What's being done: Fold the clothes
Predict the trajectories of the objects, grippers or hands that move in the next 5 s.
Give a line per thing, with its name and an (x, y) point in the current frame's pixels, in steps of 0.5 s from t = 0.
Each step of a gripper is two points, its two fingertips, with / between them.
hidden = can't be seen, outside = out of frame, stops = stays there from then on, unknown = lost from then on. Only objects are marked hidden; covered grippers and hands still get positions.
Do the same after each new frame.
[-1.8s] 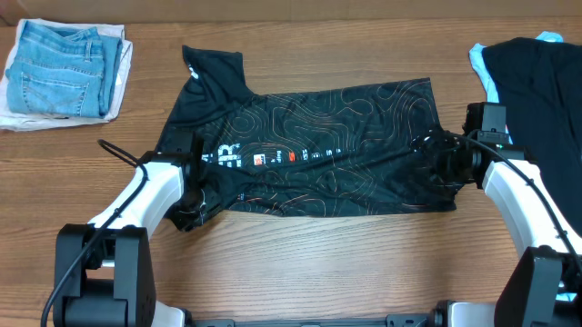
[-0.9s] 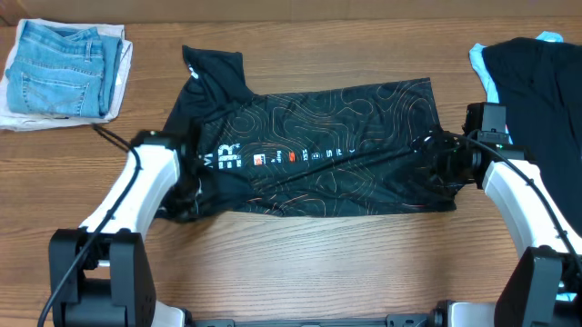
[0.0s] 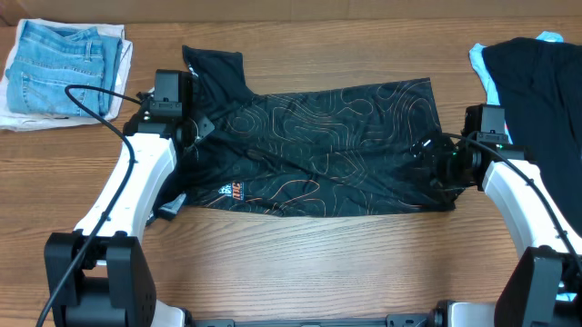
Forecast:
robot's left gripper: (191, 130)/(191, 130) (194, 137)/(195, 136) (194, 140)/(194, 140) (194, 141)/(194, 141) (194, 142)/(194, 142) (194, 142)/(194, 142) (196, 142)/(196, 142) (181, 147)/(199, 133) (160, 152)/(199, 131) (205, 190)/(207, 189) (207, 204)/(208, 203)
robot's right gripper: (409, 151)/(432, 183) (410, 170)/(432, 201) (422, 177)/(439, 203) (420, 185)/(436, 211) (422, 183)/(433, 203) (427, 192)/(427, 192) (436, 144)/(436, 144) (424, 130)/(442, 160) (440, 139)/(460, 161) (438, 172)/(438, 172) (436, 185)/(436, 185)

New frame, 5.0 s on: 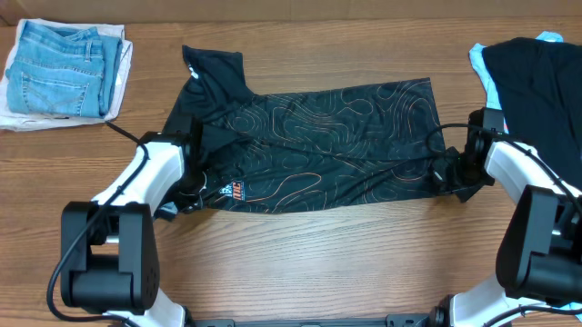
robot's left gripper: (207, 204)/(208, 203) (189, 216)/(189, 216) (168, 230)/(168, 230) (146, 190)/(150, 187) (178, 182)/(195, 173) (179, 182)/(196, 173) (179, 182)/(196, 172) (179, 181)/(196, 172) (190, 171)/(190, 171) (232, 162)/(232, 162) (226, 171)/(226, 171)
robot's right gripper: (436, 185)/(436, 185) (450, 203)/(450, 203) (460, 212)/(460, 212) (469, 157)/(480, 177) (439, 165)/(448, 180) (436, 164)/(443, 177) (444, 160)/(444, 161) (436, 131)/(441, 138) (438, 129)/(443, 134) (425, 160)/(427, 162) (424, 181)/(427, 183)

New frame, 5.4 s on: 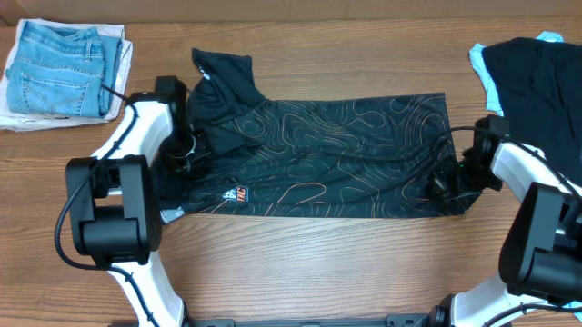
black patterned jersey: (306, 156) (308, 158) (309, 158) (309, 159) (310, 159) (306, 160) (282, 162) stops
robot's left gripper: (201, 168)/(201, 168) (181, 166)/(181, 166) (154, 171)/(154, 171) (181, 144)/(181, 144) (227, 174)/(227, 174) (213, 175)/(213, 175) (188, 174)/(188, 174) (187, 175)/(188, 174) (187, 174)/(188, 174) (180, 168)/(181, 167) (157, 142)/(171, 132)
robot's right gripper: (431, 195)/(431, 195) (440, 205)/(440, 206) (444, 215)/(445, 215) (454, 181)/(469, 196) (457, 169)/(458, 170) (449, 178)/(449, 178) (443, 184)/(443, 184) (425, 174)/(425, 174) (417, 185)/(417, 185) (422, 188)/(422, 188) (436, 162)/(449, 171)

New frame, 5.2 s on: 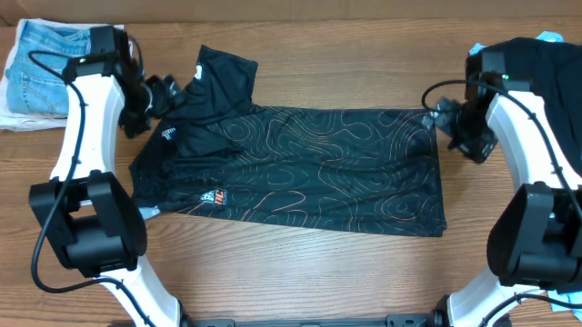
robot's left gripper: (152, 122)/(186, 98) (177, 37)/(218, 23) (176, 44)/(210, 32) (180, 54)/(210, 44) (177, 69)/(210, 60) (180, 73)/(211, 67) (195, 66)/(196, 66) stops
robot's right gripper: (429, 124)/(465, 149) (419, 109)/(456, 131) (418, 116)/(456, 137) (418, 117)/(456, 137) (418, 117)/(456, 137) (418, 115)/(456, 135) (418, 112)/(456, 131) (436, 73)/(472, 92) (420, 98)/(449, 114) (411, 105)/(438, 117) (421, 112)/(429, 115)

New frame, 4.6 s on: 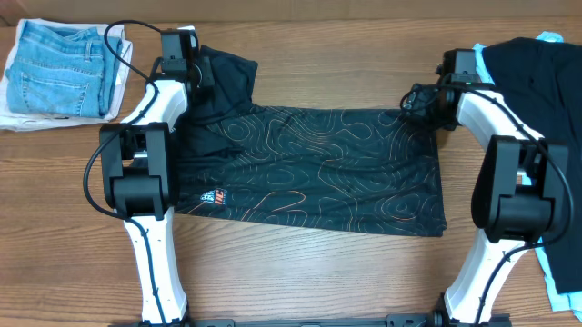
black patterned jersey: (286, 164) (286, 164) (286, 165) (287, 168) (293, 175) (296, 180) (296, 183) (296, 187) stops
robot's left gripper: (198, 67)/(198, 67) (198, 66)/(198, 66) (198, 61)/(198, 61) (187, 85)/(187, 85) (157, 116)/(157, 116) (149, 132)/(149, 132) (154, 152)/(154, 152) (163, 165)/(163, 165) (158, 180)/(165, 179) (141, 168)/(186, 160) (162, 135)/(202, 133)
robot's right gripper: (407, 106)/(435, 117) (425, 115)/(426, 115) (430, 114)/(430, 114) (432, 132)/(432, 132) (450, 137)/(451, 137) (455, 144)/(455, 144) (463, 143)/(463, 143) (464, 161)/(465, 161) (457, 168)/(473, 180) (444, 155)/(478, 176) (441, 145)/(475, 166)

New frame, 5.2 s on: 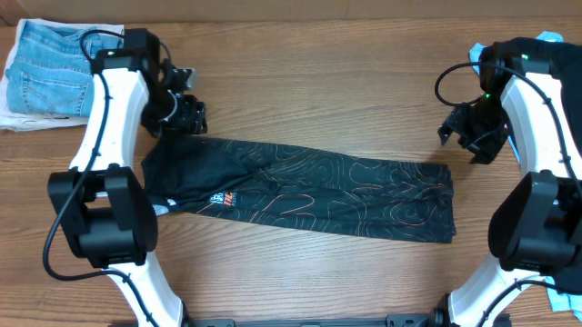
black patterned jersey: (296, 189) (296, 189) (296, 189) (296, 189) (296, 189) (296, 189) (296, 189) (296, 189) (296, 189) (296, 189) (315, 190)
robot's left gripper: (181, 130)/(206, 130) (215, 156)/(216, 156) (207, 153)/(216, 154) (180, 158)/(192, 157) (165, 159)/(183, 156) (143, 164)/(172, 155) (138, 139)/(176, 124) (140, 139)/(177, 124) (140, 140)/(178, 125) stops
robot's right gripper: (445, 146)/(469, 161) (431, 145)/(436, 148) (402, 150)/(407, 153) (413, 187)/(418, 191) (442, 205)/(448, 211) (449, 197)/(480, 228) (464, 178)/(492, 212) (440, 177)/(462, 209) (434, 192)/(444, 209) (440, 205)/(440, 206) (458, 198)/(459, 198)

